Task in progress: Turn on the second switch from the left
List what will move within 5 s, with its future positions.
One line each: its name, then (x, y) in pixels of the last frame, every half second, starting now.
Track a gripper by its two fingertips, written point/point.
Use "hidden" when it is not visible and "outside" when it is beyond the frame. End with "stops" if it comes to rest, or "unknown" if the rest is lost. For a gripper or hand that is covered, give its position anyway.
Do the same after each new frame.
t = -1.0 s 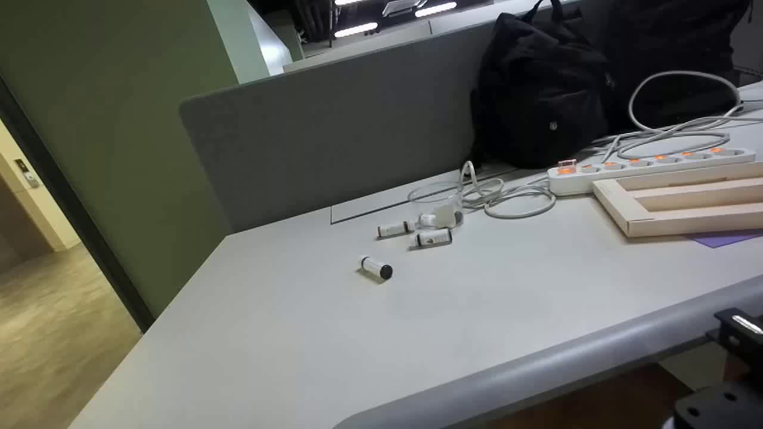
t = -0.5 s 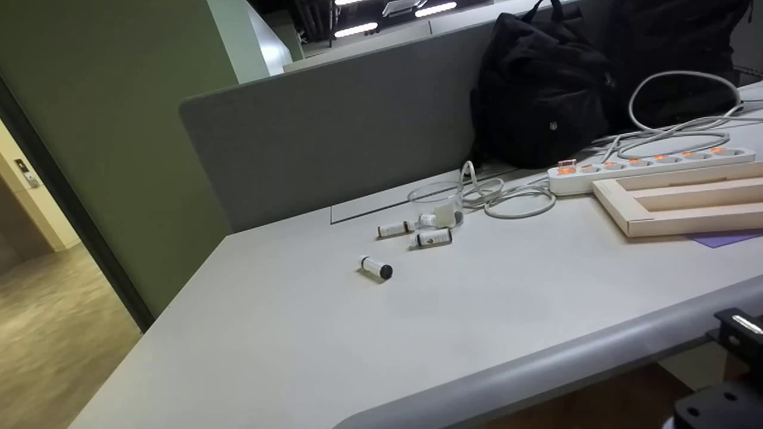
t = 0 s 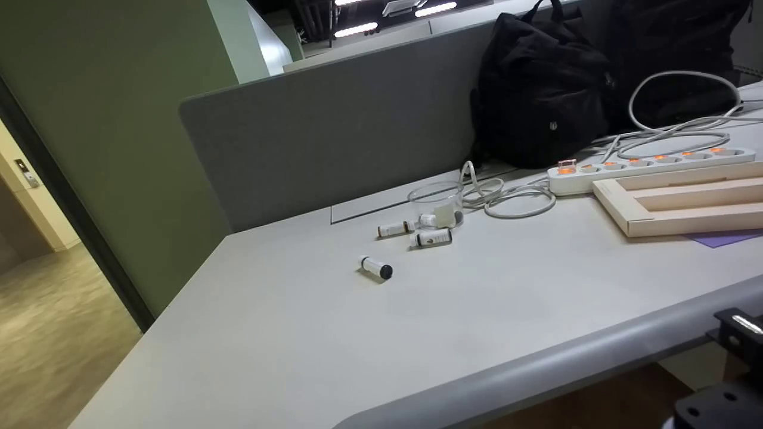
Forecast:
robot gripper: outside outside outside (584, 81)/(600, 79) (577, 95)/(582, 94) (577, 95)/(582, 94) (578, 98)/(583, 96) (584, 106)/(588, 105) (583, 126)/(588, 124) (574, 148)/(579, 147) (572, 160)/(577, 159)

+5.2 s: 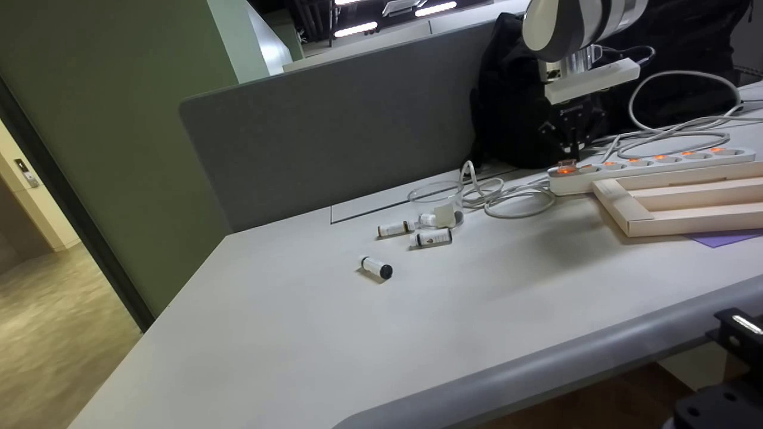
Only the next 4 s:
robot gripper: (575, 162)/(579, 161) (578, 165)/(583, 164) (588, 163)/(594, 162) (587, 165)/(593, 163) (587, 166)/(593, 165) (587, 167)/(593, 166) (587, 167)/(593, 166) (592, 166)/(598, 165) (598, 166)/(604, 164)

